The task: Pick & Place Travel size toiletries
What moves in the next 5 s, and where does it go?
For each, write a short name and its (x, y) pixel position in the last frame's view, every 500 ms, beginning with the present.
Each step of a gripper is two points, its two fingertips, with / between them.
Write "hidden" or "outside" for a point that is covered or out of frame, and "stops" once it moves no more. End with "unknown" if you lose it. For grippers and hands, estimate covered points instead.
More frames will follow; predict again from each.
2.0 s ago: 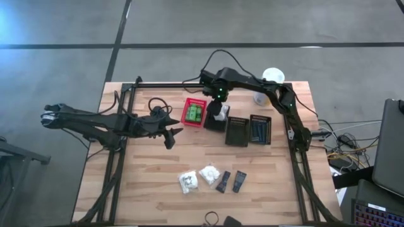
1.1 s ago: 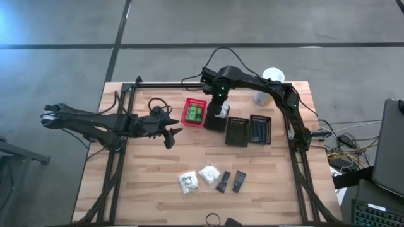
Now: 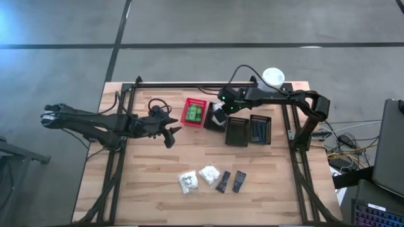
robot's right gripper: (223, 111)/(223, 111) (220, 107)/(220, 107) (219, 113)/(223, 109) (213, 115)/(220, 108) (213, 115)/(220, 107) (214, 117)/(222, 108) stops

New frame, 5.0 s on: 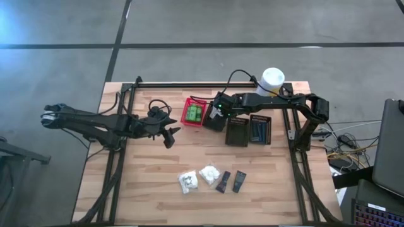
clear bag of white cotton items: (188, 182) (188, 182) (188, 182) (188, 182) (188, 182) (188, 182) (190, 182) (190, 170) (190, 155) (197, 128) (207, 119)
robot's left gripper: (177, 121)/(180, 127) (176, 121)/(180, 128) (176, 121)/(180, 128) (176, 126)/(180, 133) (180, 153)/(181, 160) (184, 173)/(185, 179) (186, 173)/(188, 179) (186, 176)/(186, 177) (187, 150)/(187, 150) (192, 123)/(192, 124) (204, 113)/(204, 113)
robot's right gripper: (216, 119)/(222, 112) (215, 121)/(222, 112) (216, 124)/(224, 114) (220, 134)/(226, 124) (223, 141)/(228, 132) (230, 152)/(234, 141) (228, 158)/(233, 145) (226, 155)/(231, 142) (218, 135)/(225, 124) (221, 124)/(229, 115) (231, 124)/(239, 116)

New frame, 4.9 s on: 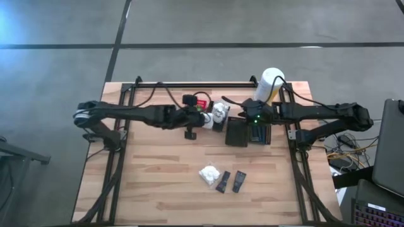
clear bag of white cotton items: (206, 120) (214, 114) (215, 115) stops
robot's left gripper: (202, 115)/(202, 116) (210, 106)/(210, 106) (214, 110)/(214, 110) (213, 112)/(213, 114) (211, 108)/(211, 116) (205, 98)/(207, 107) (200, 100)/(205, 109) (199, 117)/(204, 125) (186, 123)/(191, 131) (185, 124)/(188, 134) (188, 133)/(192, 140)
robot's right gripper: (229, 123)/(237, 116) (237, 120)/(246, 114) (239, 119)/(248, 113) (239, 119)/(248, 113) (239, 119)/(247, 113) (239, 119)/(247, 113) (239, 120)/(247, 114) (238, 125)/(246, 118) (224, 131)/(232, 126) (222, 135)/(230, 132) (229, 149)/(234, 140)

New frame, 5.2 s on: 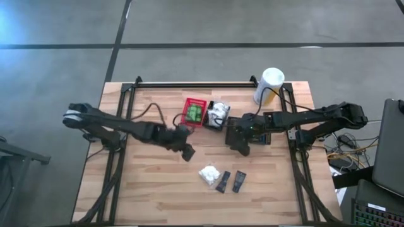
clear bag of cotton balls: (210, 175) (210, 175) (210, 175) (210, 175) (210, 175) (210, 175) (207, 167) (202, 154) (198, 137) (199, 112) (205, 106)
robot's left gripper: (188, 144)/(193, 149) (190, 164)/(196, 166) (200, 161)/(205, 168) (207, 151)/(210, 158) (207, 160)/(210, 166) (210, 162)/(212, 167) (212, 166)/(213, 166) (207, 159)/(207, 159) (192, 133)/(192, 133) (188, 110)/(188, 110) (193, 105)/(193, 105)
robot's right gripper: (230, 149)/(233, 138) (231, 150)/(233, 138) (230, 149)/(233, 138) (230, 149)/(233, 138) (230, 149)/(233, 138) (230, 149)/(233, 138) (230, 148)/(233, 137) (229, 148)/(232, 137) (227, 141)/(230, 130) (221, 128)/(221, 117) (216, 125)/(214, 114)

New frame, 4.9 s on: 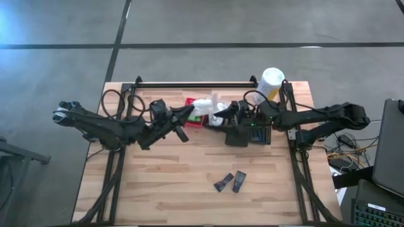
clear bag of cotton balls: (205, 106) (208, 104) (208, 106) (209, 109) (209, 111) (207, 112) (213, 111) (217, 112) (214, 115) stops
robot's left gripper: (192, 104)/(192, 104) (196, 102)/(196, 102) (198, 105)/(198, 105) (198, 106)/(198, 106) (198, 107)/(198, 108) (198, 108)/(198, 108) (191, 114)/(194, 117) (183, 123)/(191, 128) (186, 131)/(193, 135) (187, 138)/(194, 143) (187, 138)/(194, 143)
robot's right gripper: (216, 127)/(214, 115) (215, 124)/(212, 111) (212, 121)/(210, 106) (207, 124)/(206, 110) (208, 119)/(207, 108) (208, 118)/(208, 114) (213, 113)/(214, 112) (221, 112)/(222, 112) (217, 118)/(218, 118) (218, 122)/(219, 121) (216, 127)/(217, 123)

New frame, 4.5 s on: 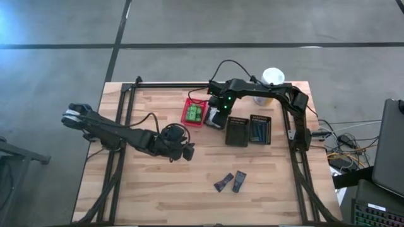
robot's left gripper: (187, 138)/(194, 143) (187, 138)/(194, 143) (187, 138)/(194, 144) (188, 138)/(195, 144) (188, 137)/(195, 143) (190, 140)/(196, 147) (193, 144)/(199, 150) stops
robot's right gripper: (218, 122)/(219, 121) (216, 127)/(217, 123) (217, 121)/(220, 113) (218, 124)/(221, 113) (223, 139)/(229, 128) (236, 157)/(246, 151) (245, 168)/(253, 161) (249, 173)/(255, 165) (249, 172)/(255, 167) (245, 178)/(252, 174) (243, 180)/(253, 175)

